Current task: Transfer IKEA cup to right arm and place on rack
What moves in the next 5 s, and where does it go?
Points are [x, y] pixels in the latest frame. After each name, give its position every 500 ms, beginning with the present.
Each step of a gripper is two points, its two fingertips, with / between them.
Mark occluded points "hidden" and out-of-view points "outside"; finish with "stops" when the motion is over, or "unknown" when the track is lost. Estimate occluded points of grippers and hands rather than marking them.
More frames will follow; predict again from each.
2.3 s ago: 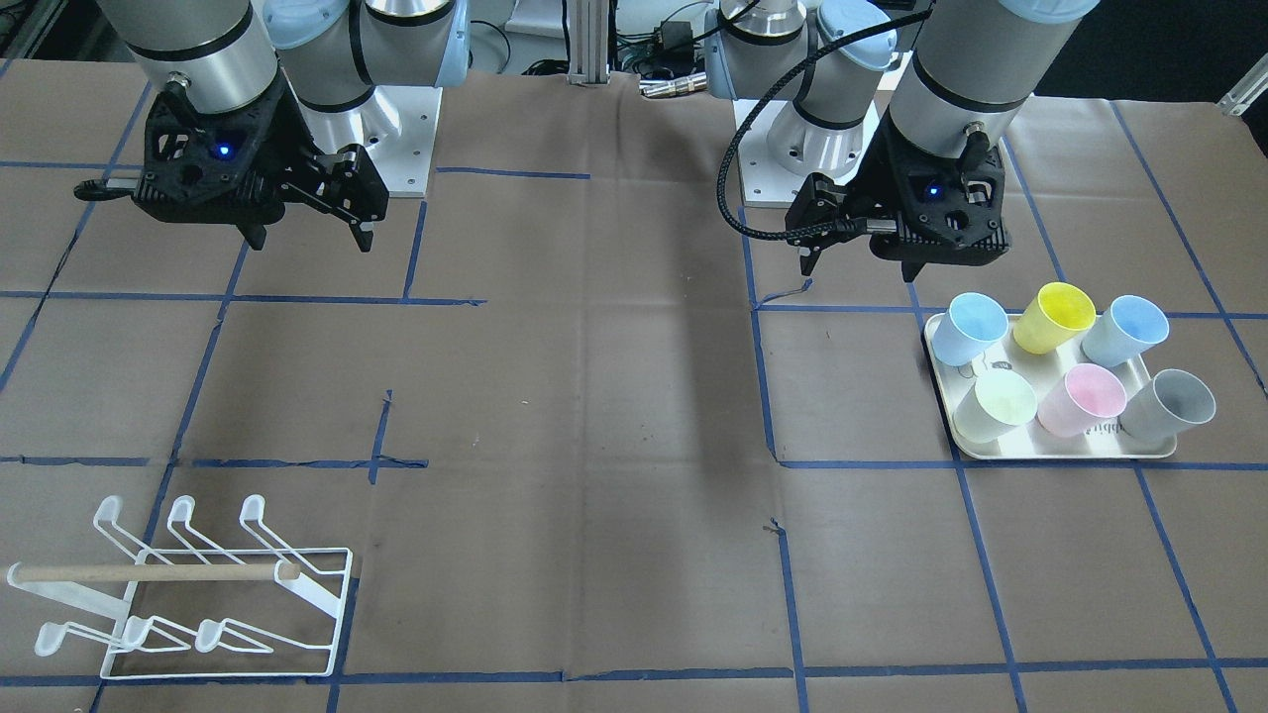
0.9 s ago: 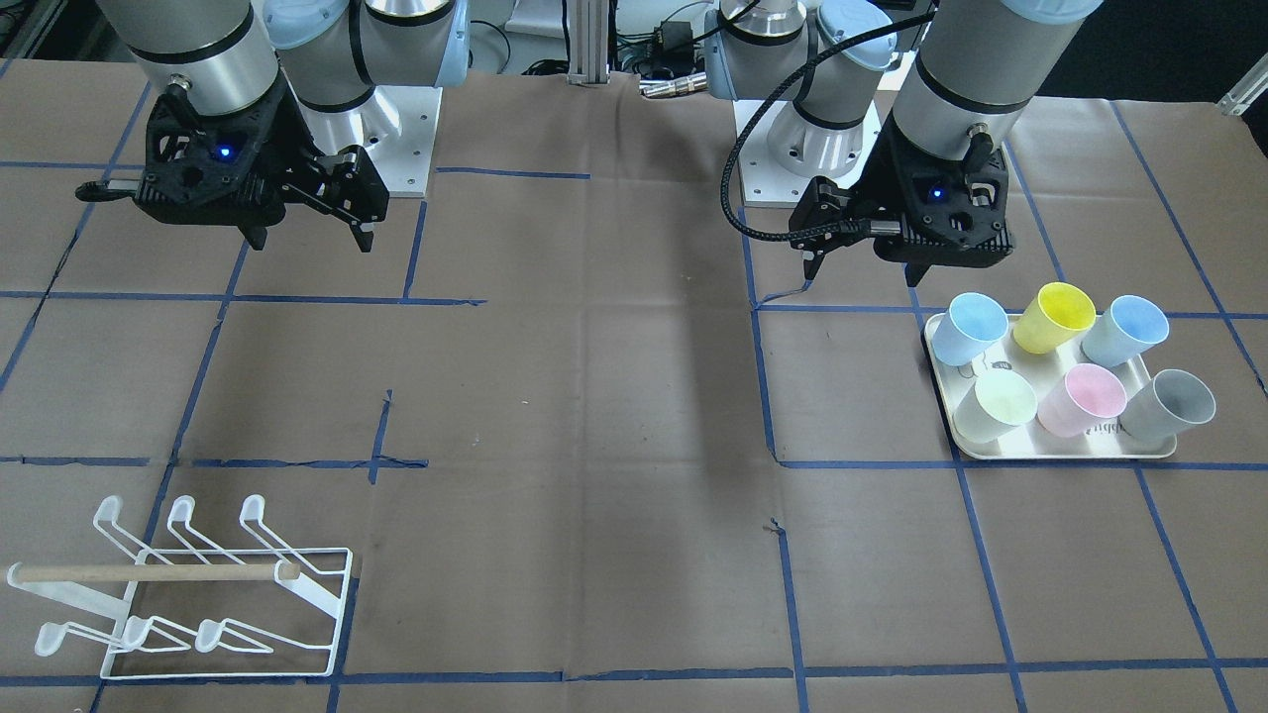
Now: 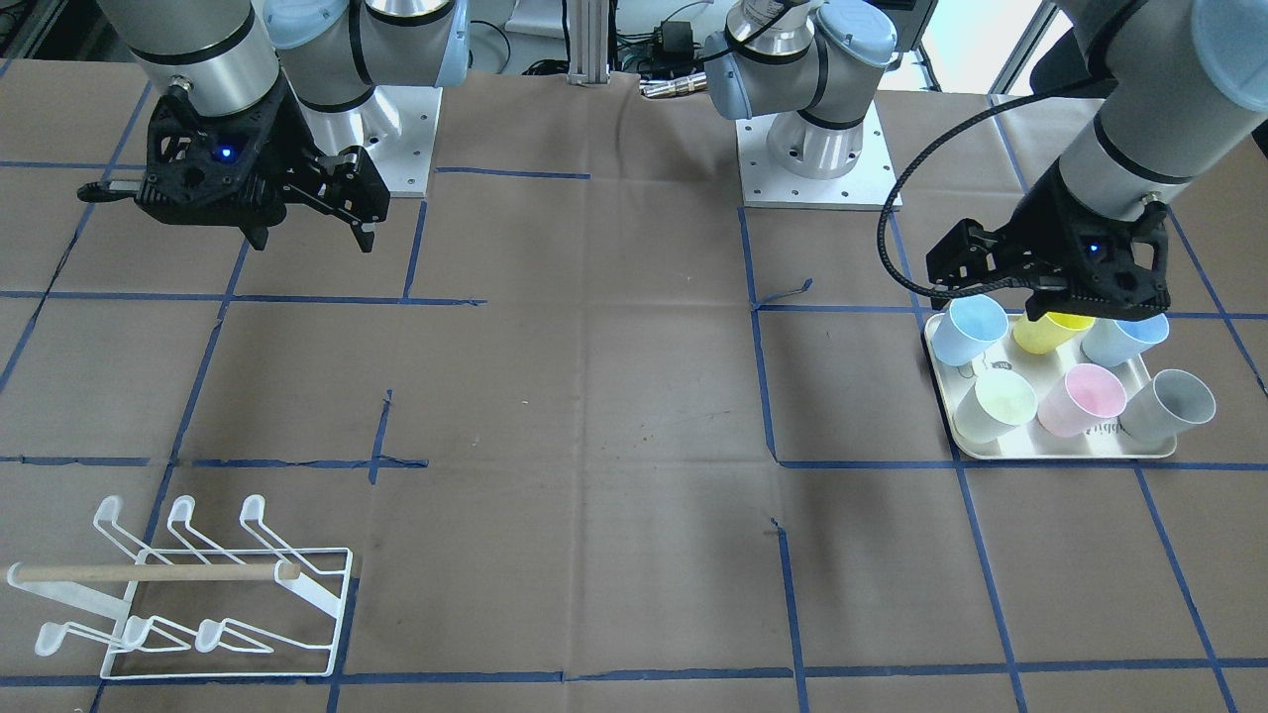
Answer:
white cup: [995, 406] [995, 406] [995, 406] [995, 406] [995, 406] [995, 406] [996, 406] [1042, 393] [1088, 380] [1134, 368] [1066, 422]
robot's left gripper: [1025, 314]/[938, 304] [1083, 323]/[1003, 317] [1052, 360]/[979, 355] [1019, 391]/[950, 388] [1003, 402]/[937, 398] [999, 404]/[935, 400] [987, 402]/[959, 401] [985, 401]/[982, 401] [1046, 389]/[1043, 389] [1102, 348]/[1100, 347] [1058, 406]/[1055, 406]
robot's right gripper: [366, 247]/[270, 245] [368, 247]/[272, 245] [370, 247]/[274, 245] [371, 247]/[275, 245] [372, 247]/[276, 246] [372, 248]/[277, 247] [373, 248]/[278, 247] [372, 249]/[277, 248] [374, 254]/[278, 253] [415, 304]/[323, 314] [470, 353]/[392, 369]

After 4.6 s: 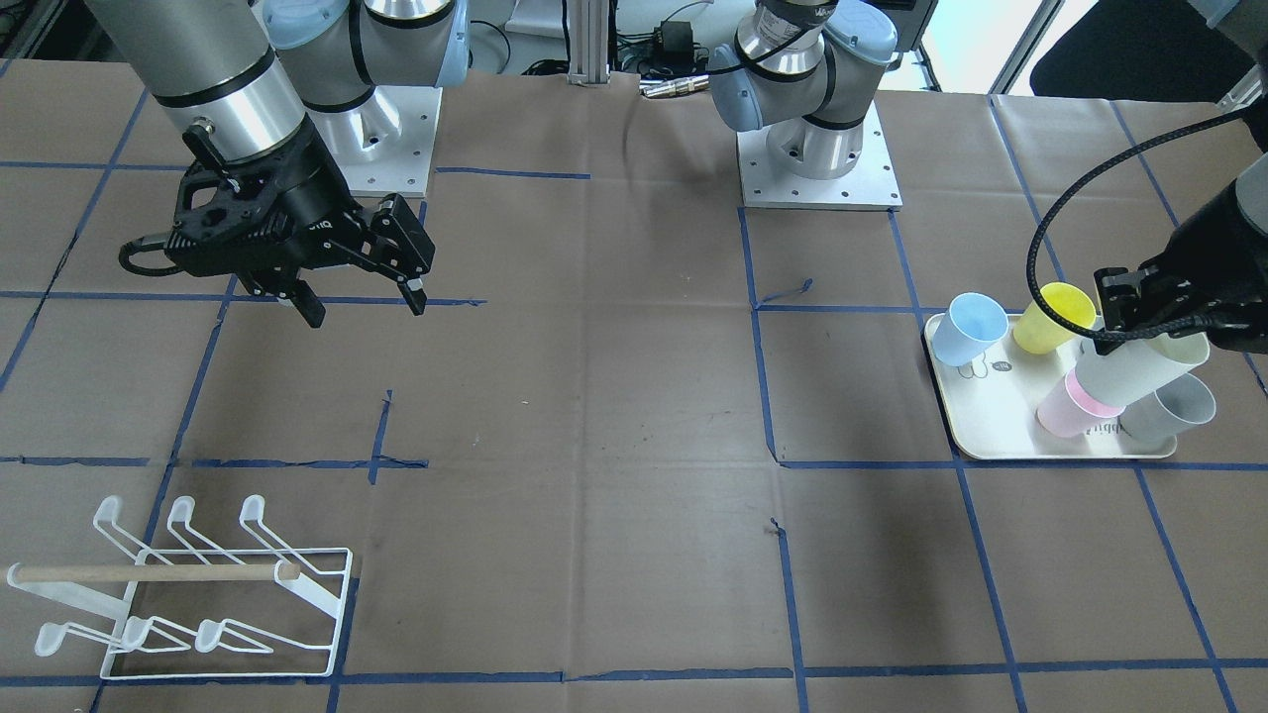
white cup: [1139, 366] [1057, 429] [974, 491] [882, 495] [787, 476] [691, 457] [654, 448] stops
robot's left gripper: [1101, 348]/[1098, 348] [1048, 418]/[1045, 418] [946, 479]/[943, 477] [828, 476]/[825, 474] [680, 462]/[678, 460] [636, 433]/[634, 430] [626, 420]/[623, 418] stops
robot's right gripper: [421, 311]/[329, 323] [477, 356]/[401, 372] [515, 359]/[473, 370] [513, 325]/[500, 345] [484, 324]/[482, 347] [471, 334]/[471, 355] [478, 339]/[477, 360] [534, 375]/[529, 396] [586, 416]/[575, 431] [604, 446]/[591, 456] [621, 470]/[606, 476]

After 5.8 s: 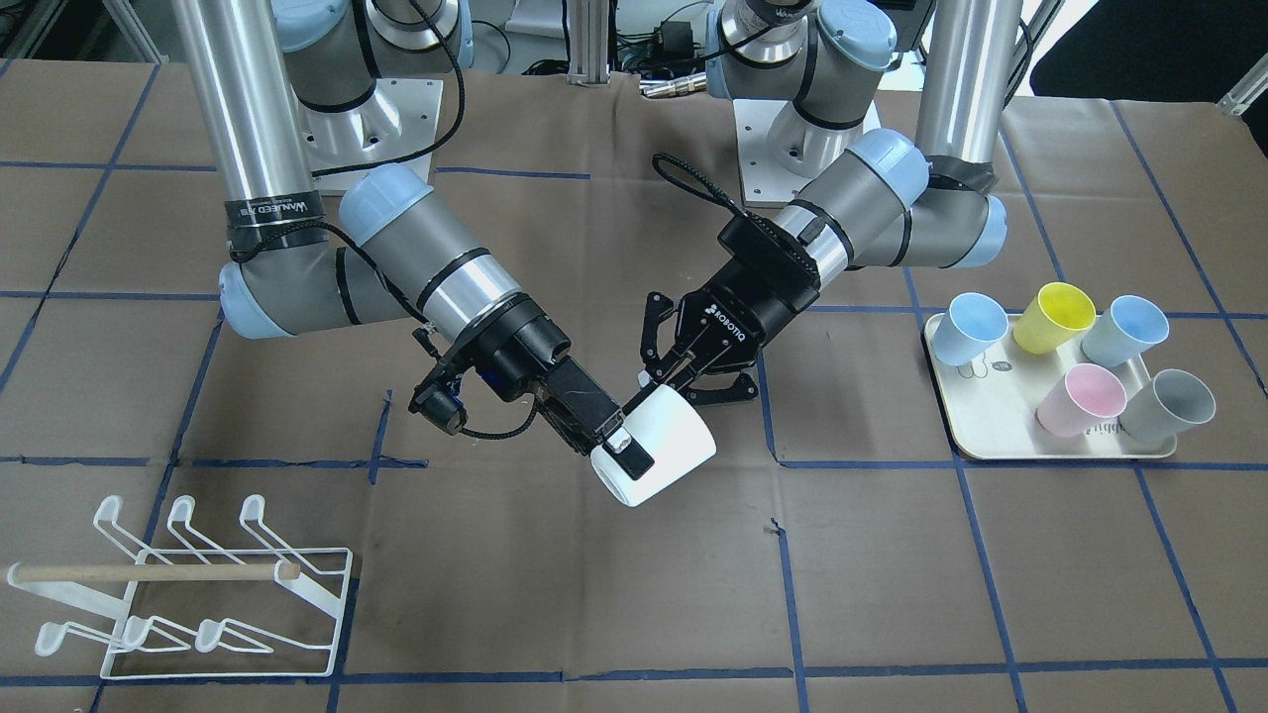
white cup: [656, 446] [656, 446] [656, 446] [654, 447] [652, 448] [650, 449] [581, 482] [502, 520] [387, 562] [249, 607] [212, 626]
robot's left gripper: [627, 419]/[624, 417] [627, 419]/[625, 416] [627, 418]/[625, 416] [629, 419]/[625, 415] [670, 451]/[619, 403] [747, 459]/[666, 393] [856, 441]/[770, 386] [921, 440]/[832, 390] [954, 427]/[859, 403] [918, 363]/[825, 362] [909, 301]/[817, 304]
robot's right gripper: [644, 471]/[627, 476] [656, 471]/[638, 476] [658, 476]/[643, 479] [650, 482]/[639, 485] [650, 483]/[638, 485] [648, 484]/[636, 486] [599, 516]/[590, 517] [503, 553]/[486, 565] [418, 591]/[367, 615] [284, 629]/[209, 648] [187, 658]/[96, 677]

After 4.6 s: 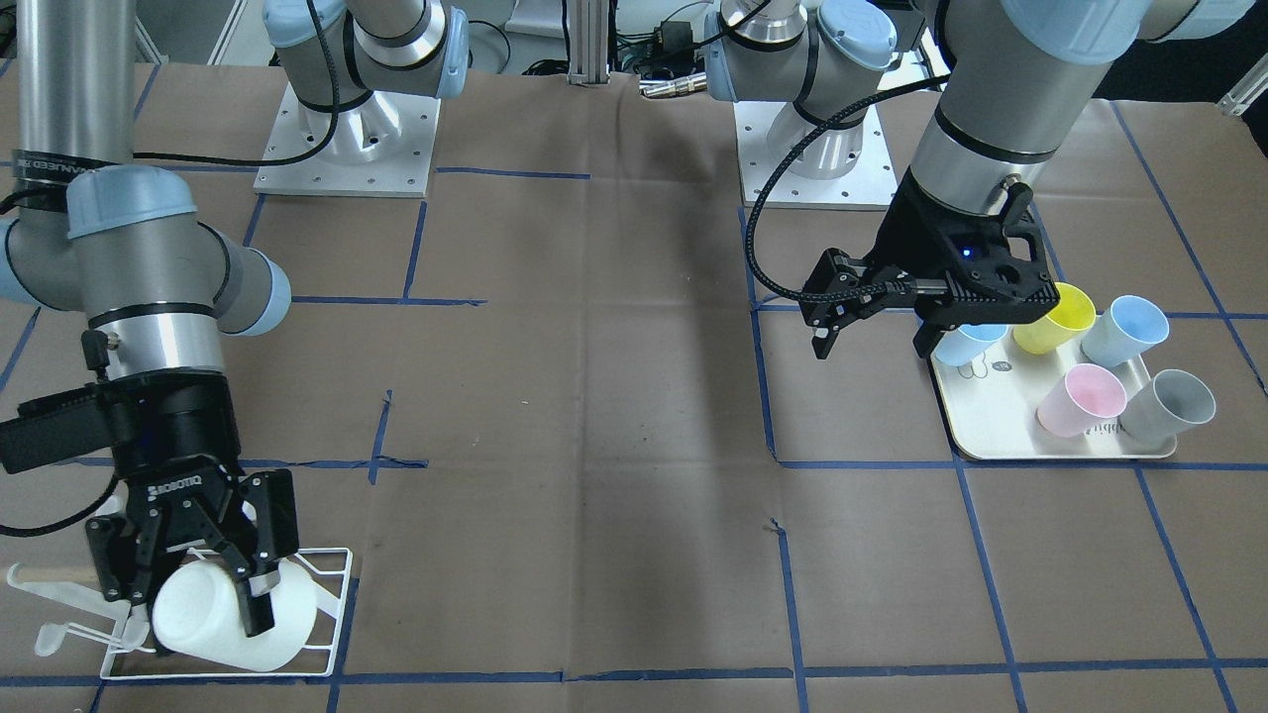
white cup: [234, 612] [209, 628] [185, 643] [180, 646] [183, 643] [195, 641] [219, 640] stops
robot's left gripper: [915, 354]/[823, 355] [910, 297]/[818, 301] [916, 285]/[824, 289] [939, 291]/[851, 291] [1004, 280]/[926, 277] [1040, 270]/[973, 266] [1016, 270]/[950, 269] [996, 292]/[933, 292] [985, 309]/[924, 309] [979, 319]/[920, 319] [960, 324]/[924, 323]
robot's right gripper: [267, 633]/[189, 652] [184, 662]/[93, 680] [198, 673]/[114, 690] [179, 673]/[98, 688] [194, 670]/[117, 683] [212, 663]/[138, 675] [223, 653]/[135, 667] [221, 646]/[118, 663] [204, 617]/[87, 641] [300, 555]/[170, 595] [398, 519]/[278, 571]

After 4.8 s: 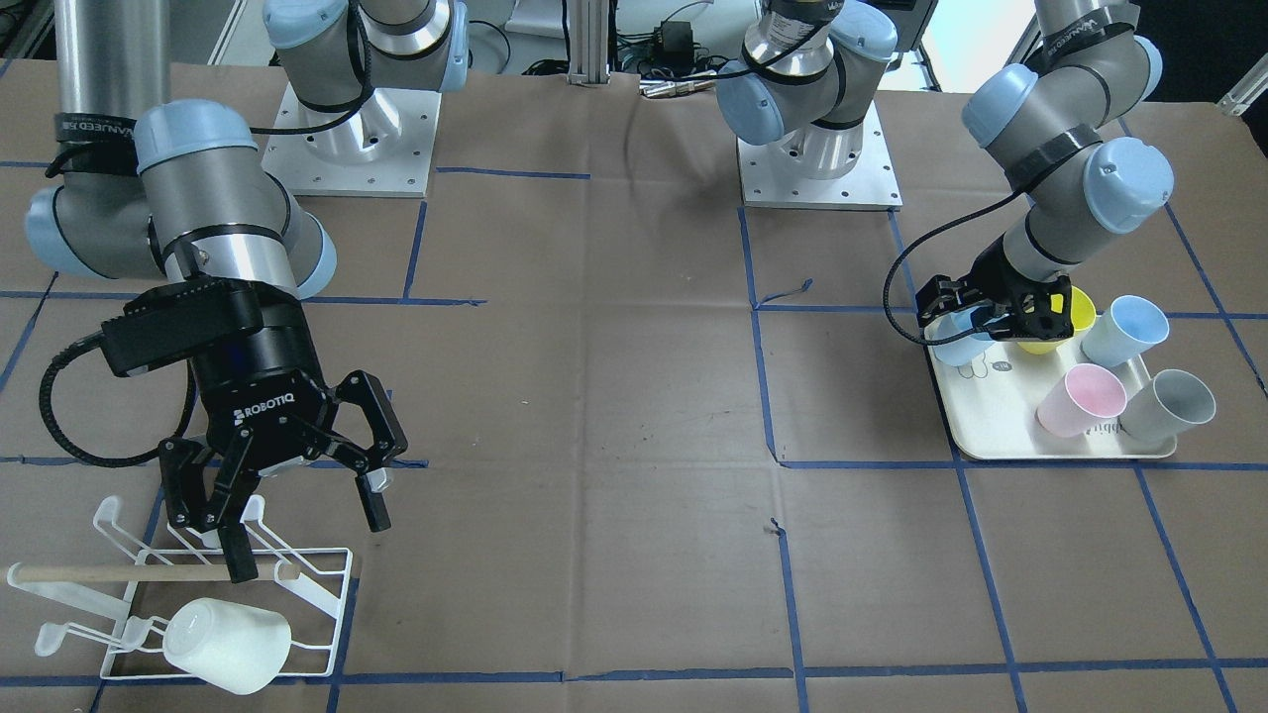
light blue cup: [967, 331] [987, 334] [1007, 337] [1091, 362] [1137, 411] [1092, 509] [1016, 570] [876, 534] [736, 498] [692, 488] [681, 486]
robot's left gripper: [970, 322]/[919, 321] [945, 325]/[941, 325] [981, 328]/[979, 328] [1072, 317]/[1069, 317] [1108, 385]/[1105, 384] [1062, 480]/[1058, 479] [982, 535]/[978, 532] [843, 512]/[839, 509] [712, 466]/[709, 463] [649, 452]/[646, 450] [649, 452]/[646, 450]
robot's right gripper: [374, 532]/[249, 580] [431, 492]/[327, 553] [463, 484]/[406, 534] [556, 464]/[517, 499] [577, 439]/[553, 466] [583, 432]/[571, 454] [585, 454]/[575, 468] [585, 469]/[574, 478] [565, 479]/[558, 487] [544, 486]/[540, 492] [538, 493]/[535, 498]

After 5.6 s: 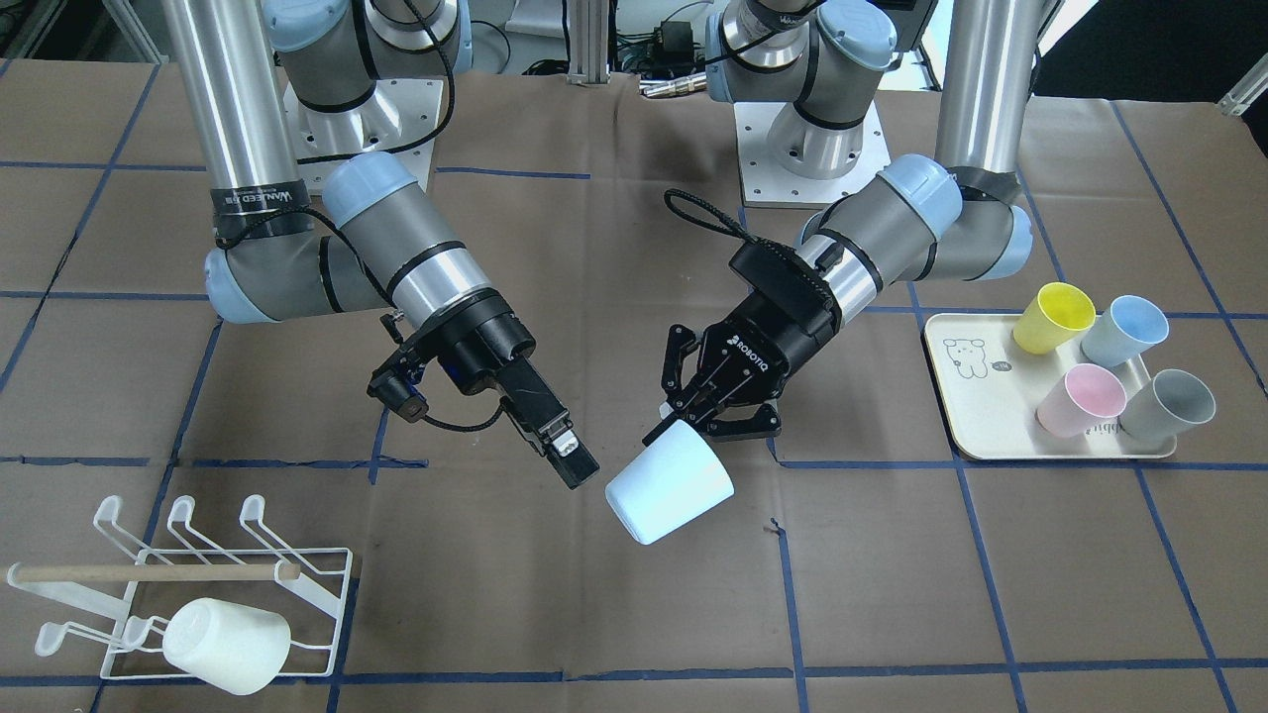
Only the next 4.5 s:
robot's left gripper: [649, 451]/[646, 449] [649, 451]/[646, 448] [649, 451]/[646, 448] [646, 450]/[644, 447] [643, 449]/[641, 446] [642, 448]/[639, 445] [642, 448]/[640, 445] [647, 452]/[638, 443] [693, 468]/[635, 408] [819, 431]/[743, 378]
robot's right gripper: [589, 478]/[582, 482] [627, 472]/[618, 474] [643, 475]/[634, 476] [653, 485]/[643, 486] [654, 493]/[643, 492] [658, 494]/[647, 492] [666, 497]/[657, 497] [667, 497]/[657, 496] [665, 498]/[656, 497] [648, 520]/[641, 520]

